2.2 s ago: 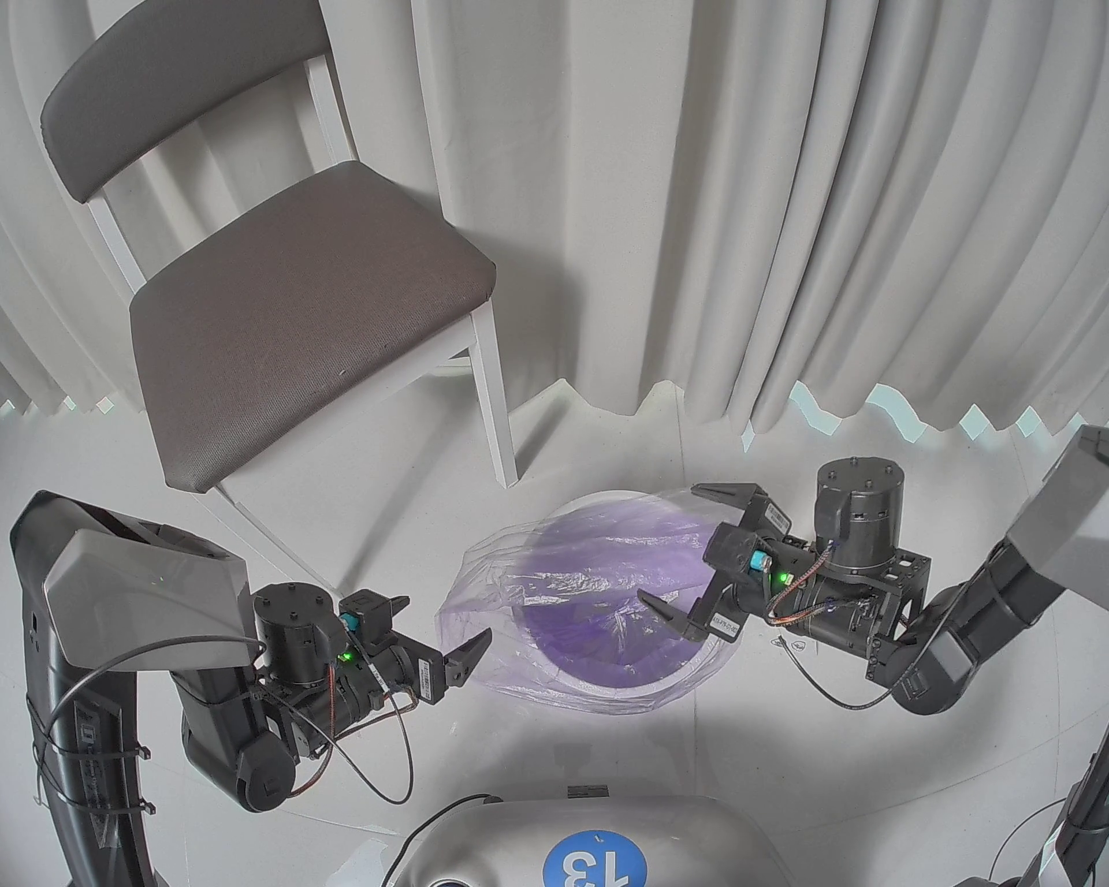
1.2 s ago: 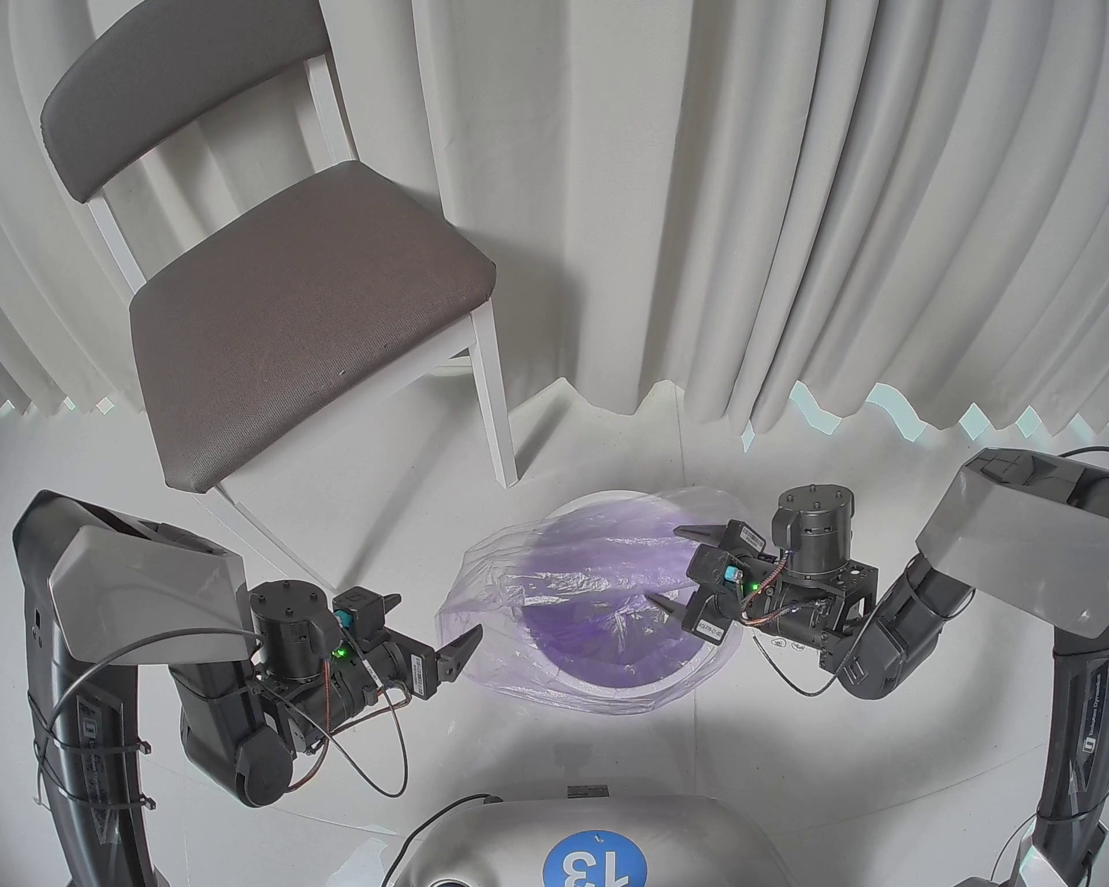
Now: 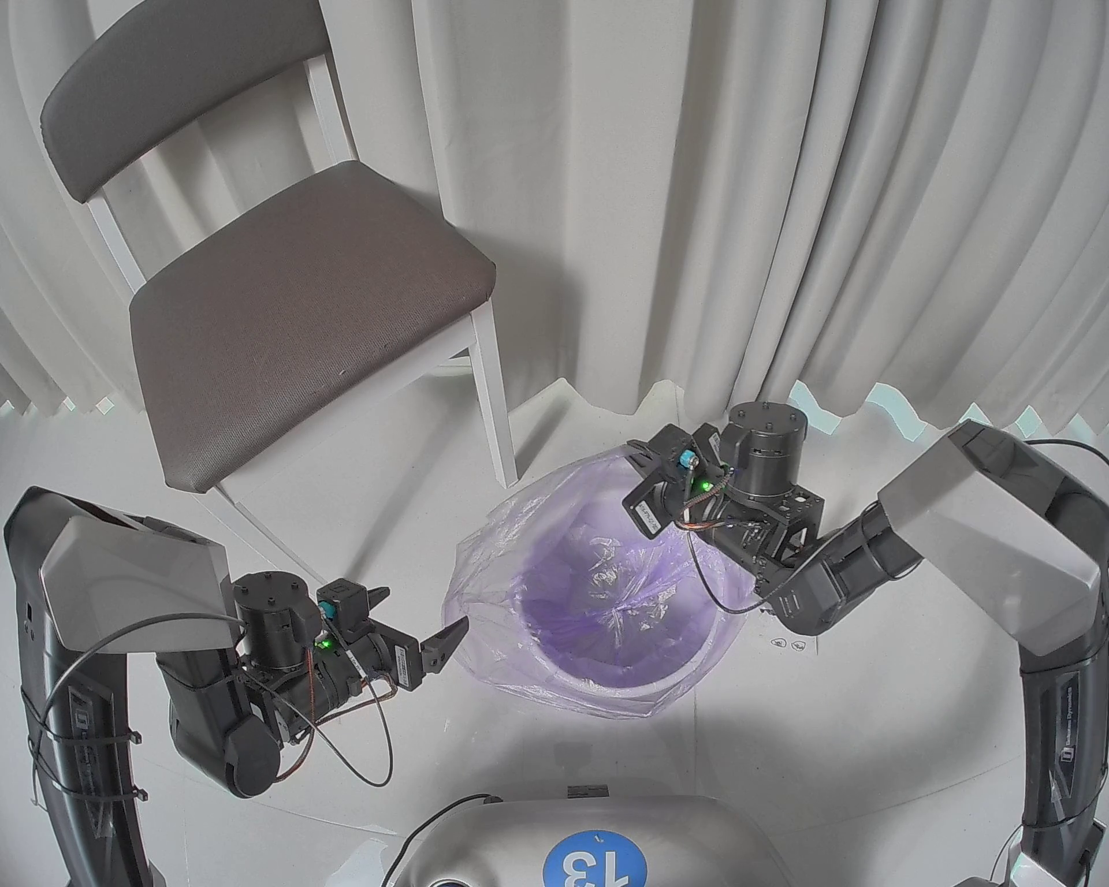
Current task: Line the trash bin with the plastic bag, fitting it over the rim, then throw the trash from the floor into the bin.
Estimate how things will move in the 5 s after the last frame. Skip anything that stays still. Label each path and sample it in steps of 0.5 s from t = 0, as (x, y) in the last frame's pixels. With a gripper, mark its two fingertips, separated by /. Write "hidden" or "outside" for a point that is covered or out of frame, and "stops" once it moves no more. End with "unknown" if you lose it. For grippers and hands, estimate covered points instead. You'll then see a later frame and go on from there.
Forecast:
robot's left gripper: (387, 604)/(461, 634) (383, 597)/(457, 627) (382, 596)/(457, 629) (383, 594)/(458, 628) (388, 593)/(464, 629) (386, 585)/(463, 622) (398, 598)/(476, 638) (409, 607)/(490, 653) (430, 592)/(515, 638) (445, 561)/(528, 597) (447, 534)/(526, 558)
robot's right gripper: (619, 452)/(623, 449) (624, 432)/(627, 429) (645, 420)/(649, 418) (639, 427)/(642, 425) (599, 458)/(669, 413) (602, 470)/(675, 417) (652, 531)/(721, 462) (720, 521)/(791, 450) (754, 508)/(831, 461) (677, 533)/(745, 474) (689, 512)/(751, 464)

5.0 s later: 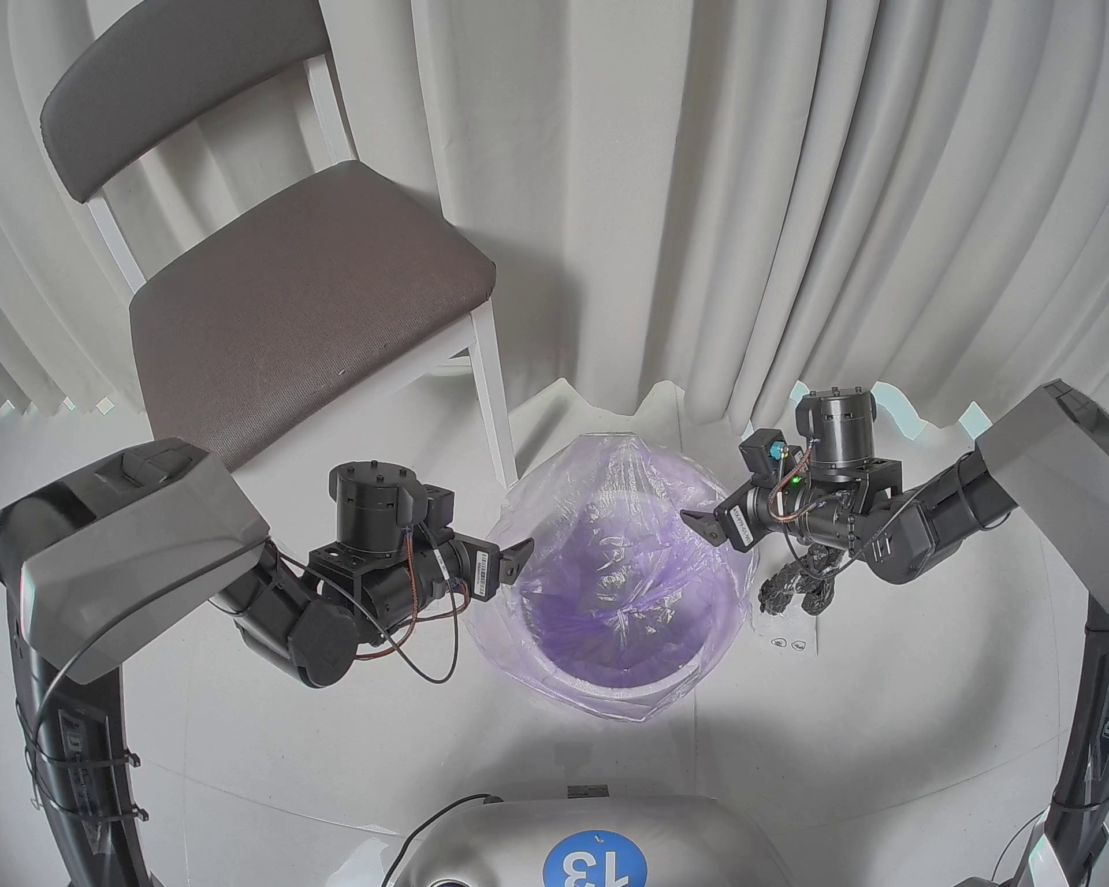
purple plastic bag: (610, 580) (613, 579) (613, 577) (612, 587) (615, 610) (618, 619) (614, 619) (610, 617) (611, 616) (615, 611) (611, 601)
robot's left gripper: (447, 534)/(526, 558) (429, 525)/(507, 543) (426, 537)/(501, 554) (421, 550)/(494, 565) (421, 586)/(494, 607) (428, 609)/(497, 636) (411, 615)/(483, 642) (396, 644)/(470, 681) (424, 640)/(494, 677) (454, 619)/(522, 653) (440, 624)/(508, 655)
robot's right gripper: (689, 512)/(751, 464) (712, 490)/(773, 448) (711, 483)/(772, 449) (709, 508)/(768, 476) (707, 535)/(765, 504) (703, 555)/(760, 524) (715, 553)/(773, 521) (753, 580)/(815, 541) (749, 632)/(817, 581) (718, 695)/(782, 647) (708, 658)/(774, 612)

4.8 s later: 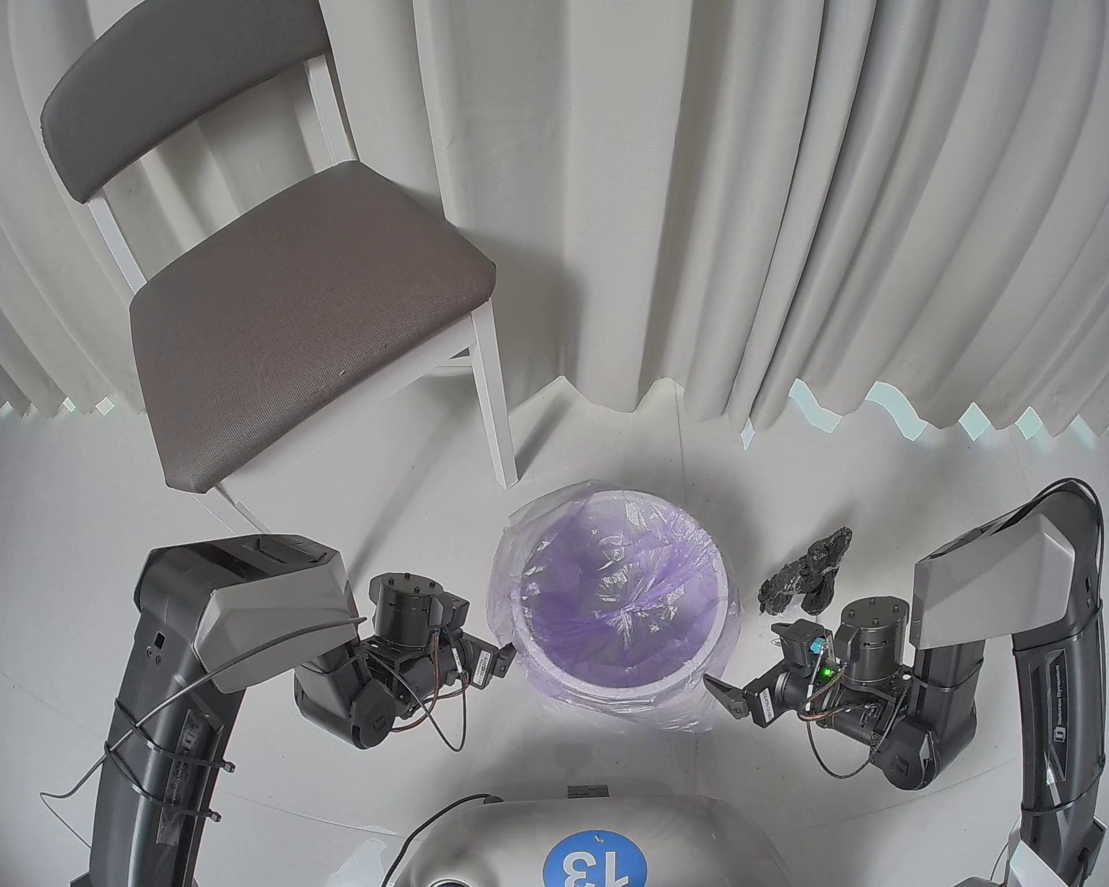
purple plastic bag: (613, 605) (608, 596) (600, 595) (592, 594) (592, 594) (597, 594) stops
white round trash bin: (619, 596) (613, 587) (608, 584) (602, 580) stops
robot's left gripper: (444, 623)/(512, 654) (440, 624)/(507, 655) (439, 620)/(507, 651) (428, 615)/(498, 648) (393, 575)/(468, 611) (425, 562)/(495, 593) (451, 558)/(513, 589) (446, 570)/(506, 601) (407, 563)/(473, 594) (387, 575)/(455, 606) (455, 612)/(519, 657)
robot's right gripper: (708, 679)/(773, 632) (719, 643)/(783, 599) (701, 627)/(761, 587) (680, 624)/(733, 587) (693, 626)/(746, 589) (727, 599)/(783, 561) (774, 577)/(831, 542) (787, 574)/(844, 540) (810, 573)/(869, 541) (815, 596)/(874, 563) (823, 614)/(882, 579)

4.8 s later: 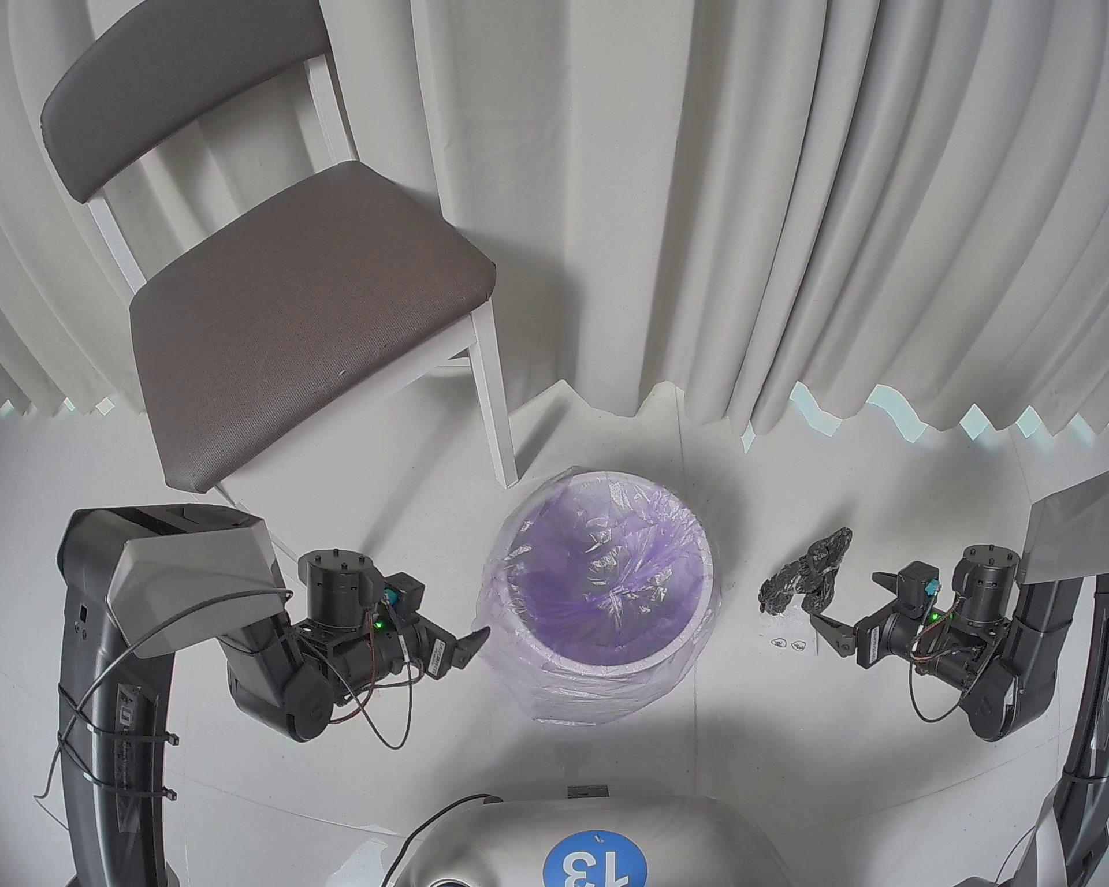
purple plastic bag: (600, 596) (603, 596) (609, 581) (615, 567) stops
white round trash bin: (605, 575) (605, 575) (612, 561) (619, 547) stops
robot's left gripper: (425, 605)/(490, 647) (481, 626)/(536, 678) (485, 590)/(539, 637) (477, 583)/(529, 627) (437, 598)/(493, 645) (408, 564)/(477, 614) (392, 520)/(479, 569) (347, 482)/(453, 523) (298, 459)/(417, 501) (289, 455)/(409, 501) (299, 465)/(417, 511)
robot's right gripper: (815, 619)/(874, 584) (829, 606)/(889, 572) (830, 587)/(889, 555) (820, 591)/(878, 561) (821, 598)/(879, 569) (828, 591)/(885, 569) (839, 575)/(898, 555) (861, 525)/(923, 512) (854, 455)/(920, 444) (845, 493)/(907, 493) (821, 518)/(879, 526)

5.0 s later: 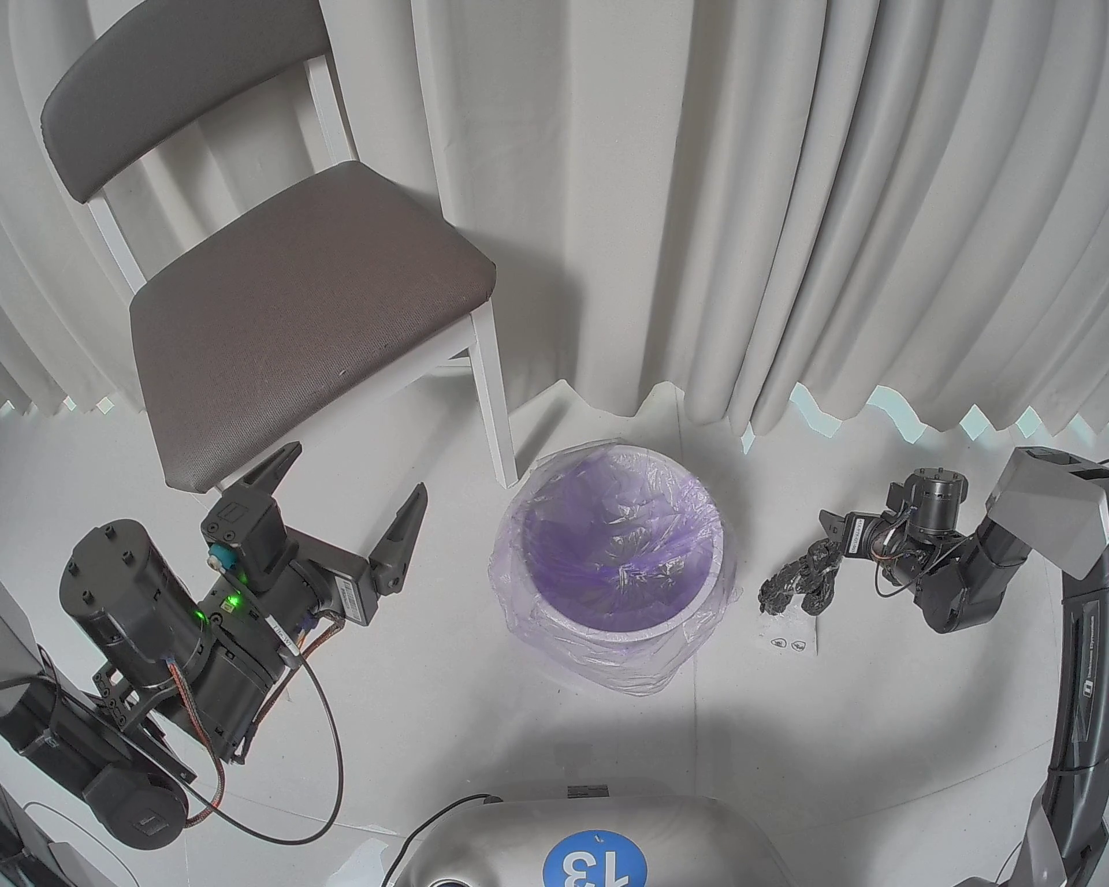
crumpled black plastic trash: (806, 573) (806, 573) (806, 573) (806, 571) (806, 568) (806, 565) (806, 565) (804, 544) (809, 540) (838, 476) (827, 396)
small white printed wrapper: (788, 631) (788, 631) (788, 631) (789, 626) (790, 620) (794, 608) (794, 608) (788, 584) (795, 574) (827, 523) (806, 443)
robot's left gripper: (299, 465)/(417, 511) (302, 470)/(420, 517) (304, 474)/(421, 522) (305, 477)/(422, 529) (320, 503)/(437, 561) (329, 518)/(448, 585) (329, 517)/(449, 586) (328, 515)/(448, 584) (328, 515)/(448, 584) (331, 522)/(452, 594) (339, 534)/(459, 610)
robot's right gripper: (821, 518)/(879, 526) (806, 537)/(859, 554) (790, 548)/(841, 568) (796, 545)/(837, 562) (818, 543)/(820, 544) (815, 546)/(818, 547) (814, 546)/(817, 547) (815, 523)/(818, 524) (820, 522)/(823, 523) (856, 448)/(859, 448) (832, 339)/(836, 340)

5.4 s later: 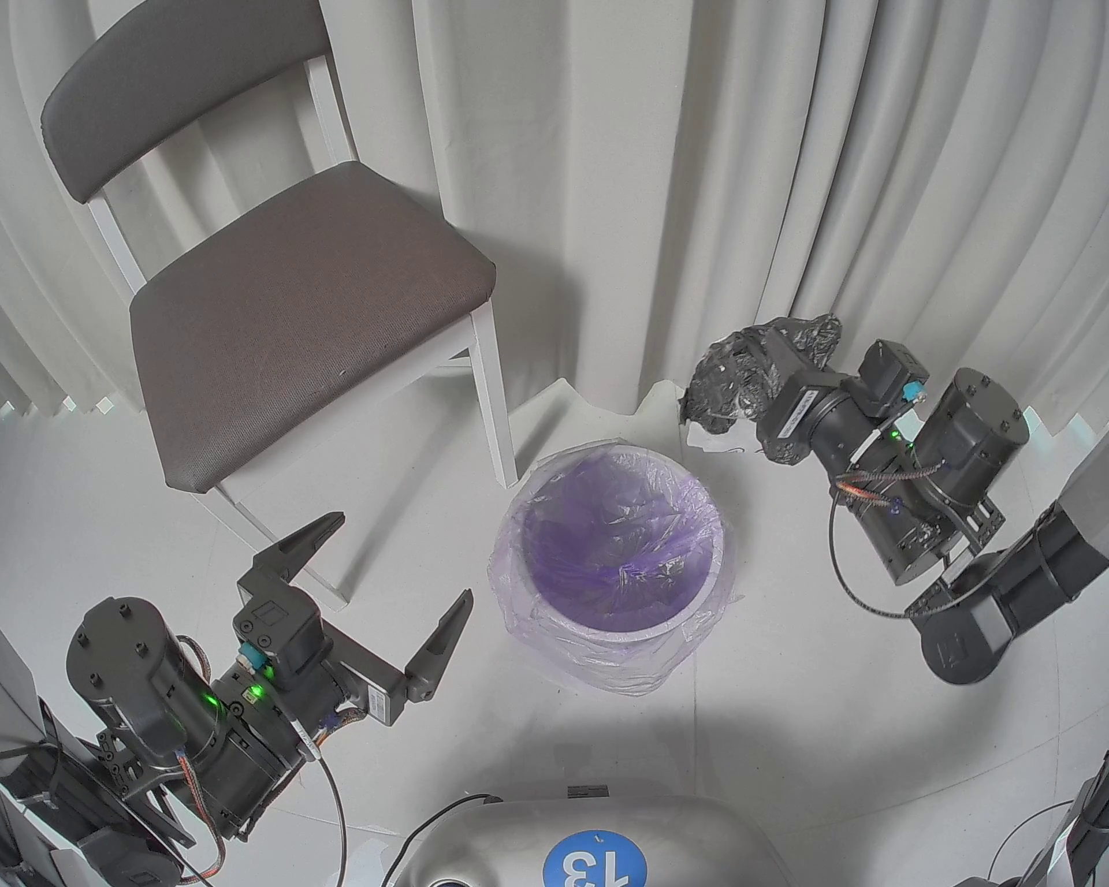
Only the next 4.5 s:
crumpled black plastic trash: (761, 381) (719, 405) (695, 442) (678, 462) (663, 480) (646, 497) (628, 515) (616, 531) (627, 545) (629, 532)
small white printed wrapper: (724, 435) (681, 463) (657, 497) (642, 516) (631, 529) (617, 544) (603, 558) (594, 572) (607, 580) (609, 575)
robot's left gripper: (341, 536)/(462, 616) (337, 538)/(457, 619) (314, 526)/(434, 605) (322, 526)/(443, 606) (310, 516)/(434, 600) (311, 517)/(436, 604) (311, 518)/(436, 606) (309, 520)/(435, 608) (313, 526)/(437, 615) (318, 530)/(442, 621)
robot's right gripper: (755, 344)/(760, 344) (722, 365)/(726, 365) (701, 402)/(705, 402) (682, 422)/(686, 422) (667, 441)/(672, 440) (647, 446)/(652, 446) (625, 473)/(629, 472) (625, 500)/(629, 500) (634, 518)/(638, 518) (632, 503)/(636, 503)

